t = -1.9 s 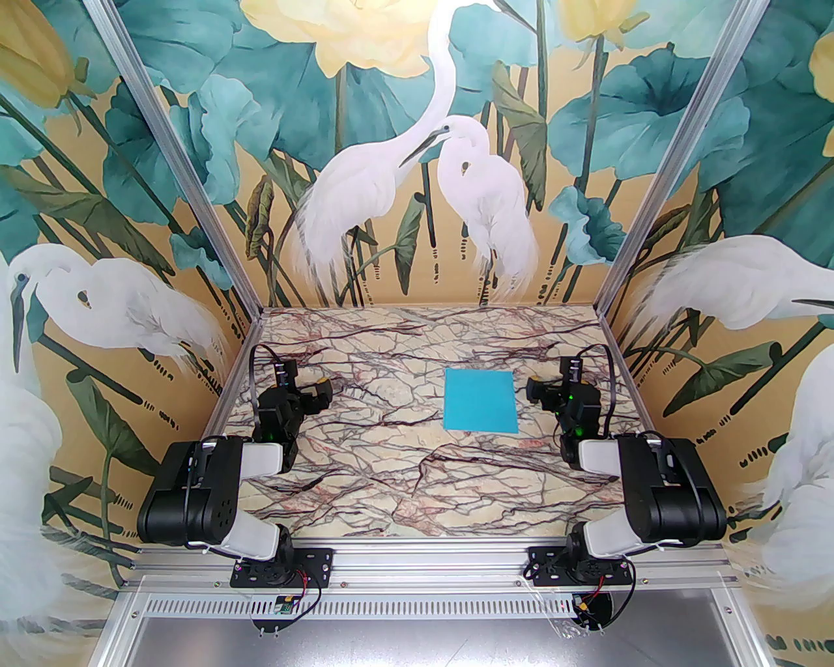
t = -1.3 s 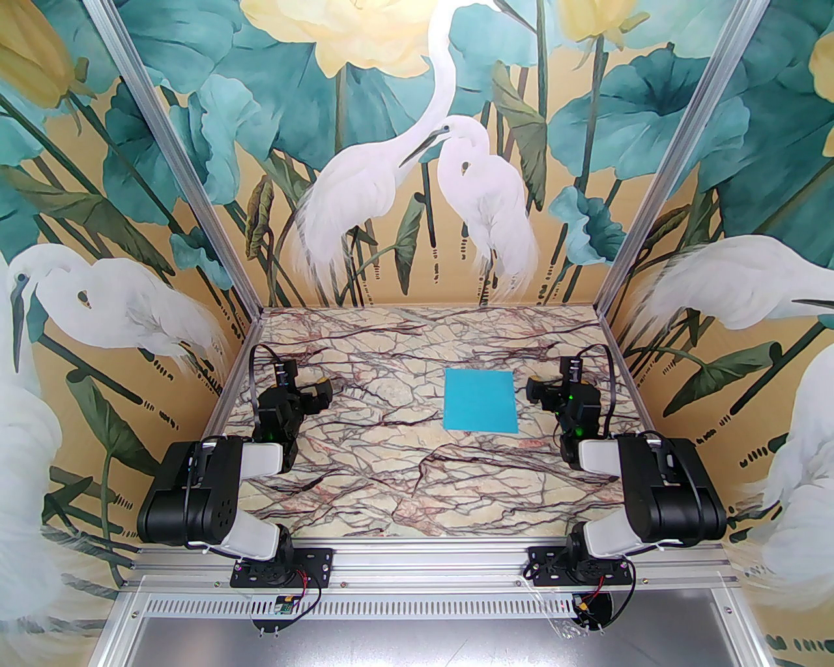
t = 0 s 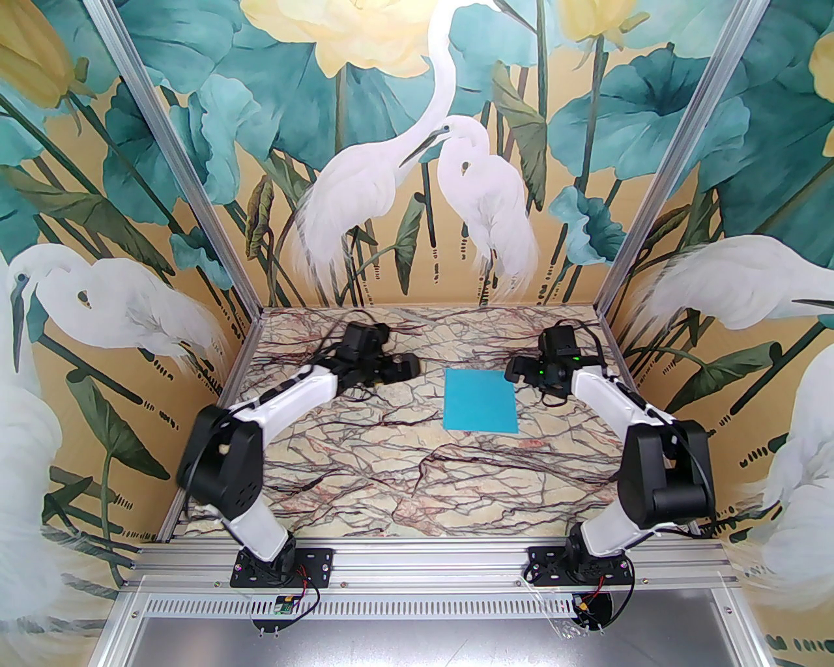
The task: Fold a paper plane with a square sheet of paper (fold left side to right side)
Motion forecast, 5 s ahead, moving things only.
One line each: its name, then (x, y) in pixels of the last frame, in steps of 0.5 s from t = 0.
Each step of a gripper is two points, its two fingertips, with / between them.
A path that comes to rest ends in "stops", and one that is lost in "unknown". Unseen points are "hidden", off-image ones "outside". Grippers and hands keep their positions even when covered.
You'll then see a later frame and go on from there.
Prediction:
blue paper sheet: (481, 400) (481, 400) (477, 404) (452, 416) (439, 420) (438, 419) (438, 419) (436, 418) (433, 414) (439, 381) (448, 340)
left gripper: (395, 378)/(395, 378) (464, 390)/(459, 401) (461, 392)/(450, 409) (433, 401)/(423, 421) (414, 405)/(404, 427) (410, 414)/(400, 434) (409, 418)/(399, 438) (410, 416)/(401, 436) (393, 380)/(372, 402) (398, 353)/(383, 369) (410, 330)/(406, 339)
right gripper: (520, 377)/(520, 377) (525, 380)/(528, 388) (533, 379)/(537, 390) (511, 385)/(515, 396) (478, 380)/(484, 394) (460, 382)/(468, 396) (452, 388)/(461, 403) (452, 396)/(458, 406) (454, 395)/(457, 401) (452, 363)/(454, 367) (448, 323)/(449, 326)

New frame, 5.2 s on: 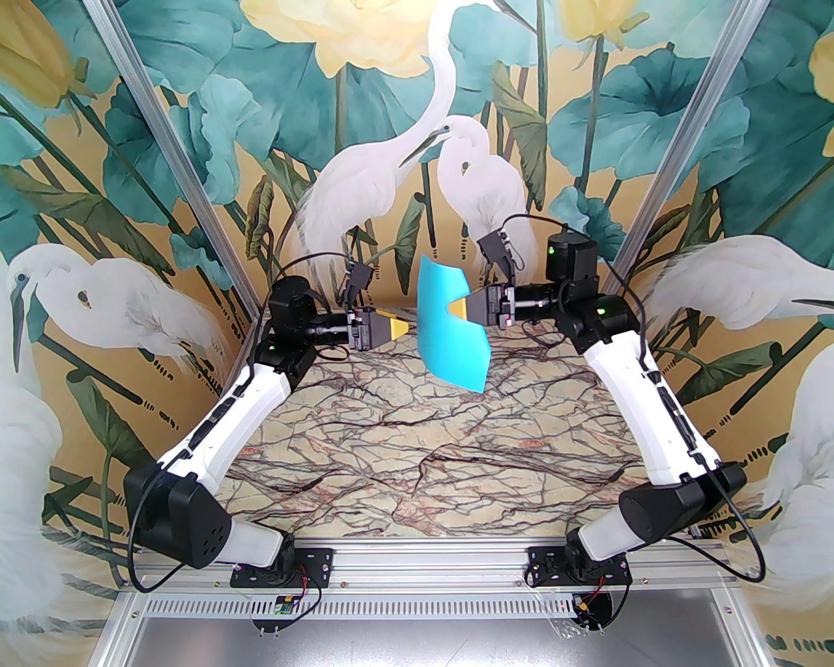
blue paper sheet: (451, 324) (445, 324) (442, 320) (440, 334) (433, 377) (421, 422) (423, 422) (433, 422) (437, 420) stops
left gripper: (414, 320)/(416, 327) (417, 322)/(418, 327) (417, 324)/(417, 327) (416, 340)/(416, 342) (412, 381)/(412, 384) (404, 422)/(404, 425) (408, 419)/(406, 424) (426, 409)/(413, 422) (433, 410)/(422, 422) (440, 411)/(430, 422) (443, 412)/(433, 422)
right gripper: (447, 307)/(447, 310) (443, 309)/(443, 311) (455, 303)/(455, 306) (463, 310)/(463, 316) (469, 338)/(473, 349) (464, 385)/(472, 394) (446, 405)/(447, 408) (447, 404)/(449, 407) (447, 397)/(453, 406) stops

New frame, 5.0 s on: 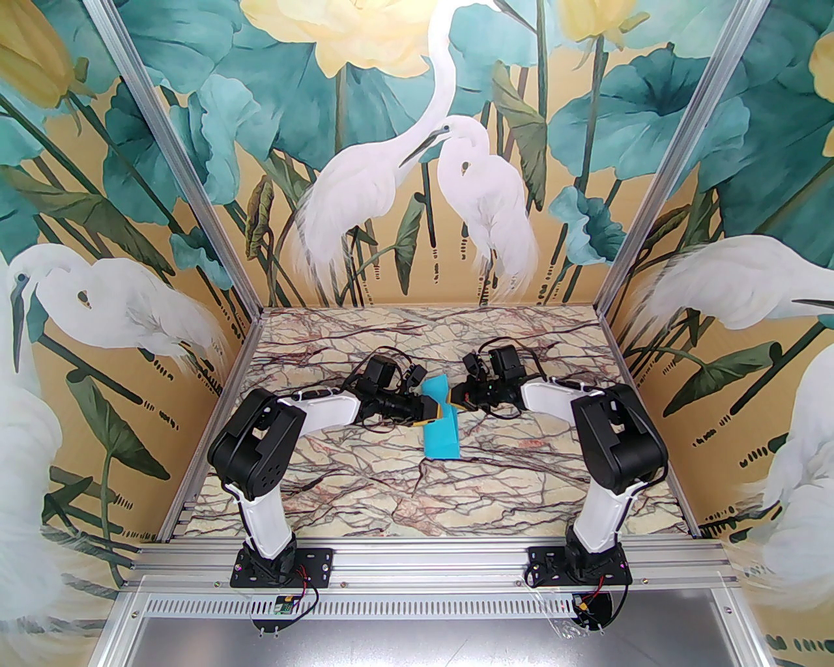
right gripper: (448, 397)/(456, 406) (457, 408)/(460, 412) (457, 412)/(460, 416) (455, 414)/(458, 418) (457, 412)/(465, 420) (465, 404)/(476, 413) (467, 404)/(477, 415) (466, 407)/(477, 416) (466, 408)/(476, 417) (464, 412)/(473, 420) (457, 422)/(462, 427)

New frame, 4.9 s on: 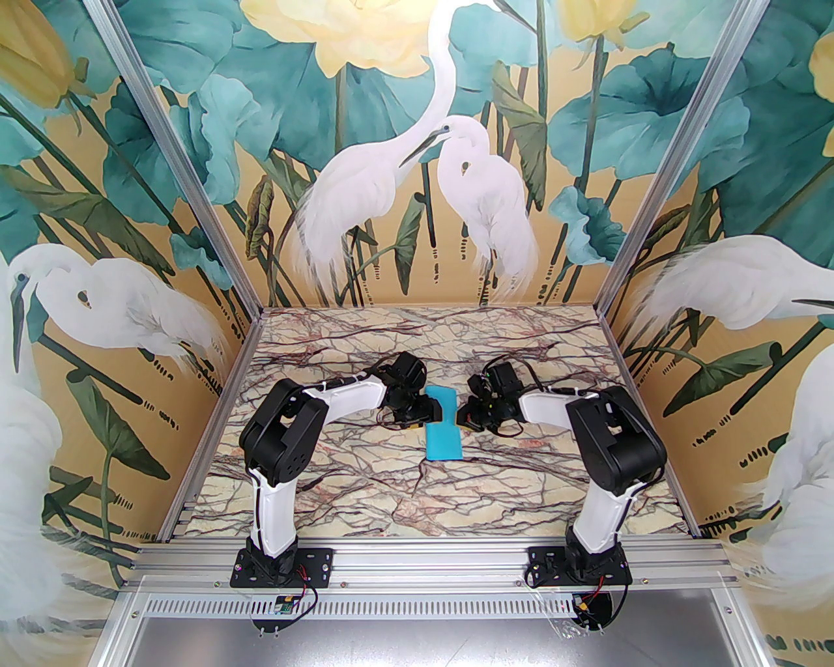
left gripper: (433, 413)/(422, 425) (434, 413)/(424, 425) (427, 399)/(424, 403) (438, 414)/(436, 416) (433, 425)/(431, 428) stops
right gripper: (457, 422)/(463, 427) (456, 422)/(459, 426) (455, 422)/(457, 425) (455, 422)/(456, 425) (455, 422)/(456, 425) (455, 422)/(456, 425) (455, 422)/(456, 425) (455, 422)/(456, 425) (455, 422)/(456, 425) (446, 400)/(447, 403) (439, 403)/(440, 405)

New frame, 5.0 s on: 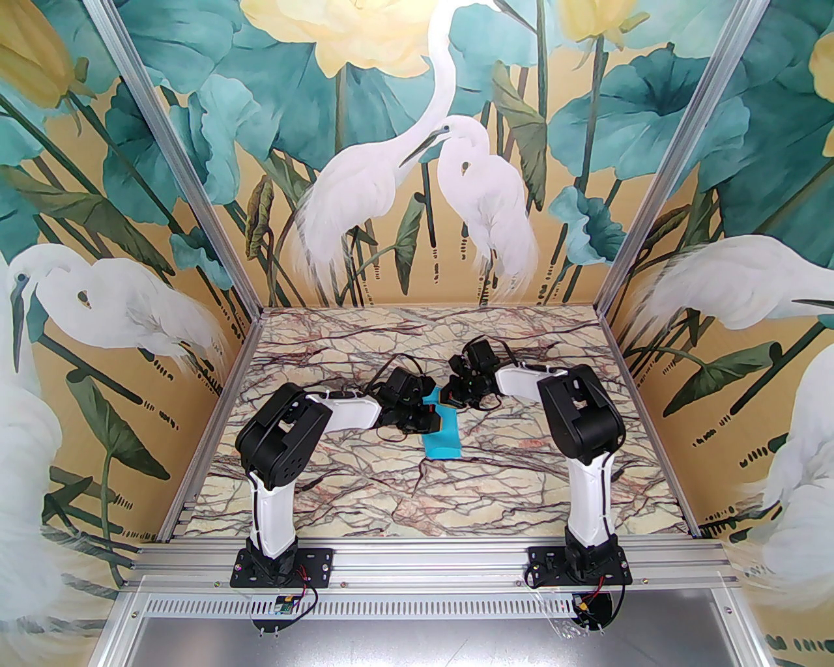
left gripper: (434, 429)/(433, 431) (431, 435)/(430, 438) (429, 448)/(428, 450) (427, 460)/(426, 463) (427, 460)/(426, 462) (431, 439)/(429, 442) (433, 428)/(432, 431) stops
right gripper: (439, 403)/(440, 405) (438, 403)/(439, 405) (437, 403)/(439, 405) (437, 403)/(438, 405) (437, 403)/(438, 405) (437, 403)/(438, 405) (438, 399)/(440, 401) (443, 390)/(446, 392) (450, 443)/(451, 446) stops

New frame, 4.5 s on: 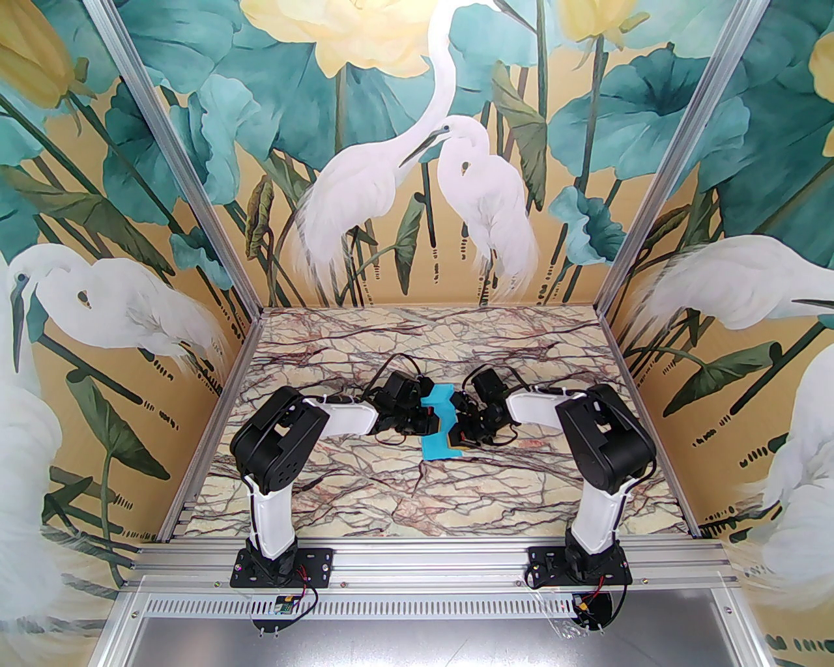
left gripper: (434, 430)/(433, 432) (432, 426)/(430, 428) (429, 422)/(428, 424) (427, 420)/(425, 422) (423, 405)/(422, 408) (417, 394)/(416, 397) (407, 377)/(405, 379) (416, 414)/(414, 417) (430, 423)/(429, 426) stops
right gripper: (448, 447)/(450, 449) (448, 447)/(450, 449) (448, 447)/(450, 449) (448, 447)/(450, 449) (448, 447)/(450, 449) (448, 447)/(450, 449) (447, 443)/(450, 446) (455, 406)/(465, 413) (460, 401)/(474, 412) (457, 414)/(469, 424) (454, 427)/(464, 437)

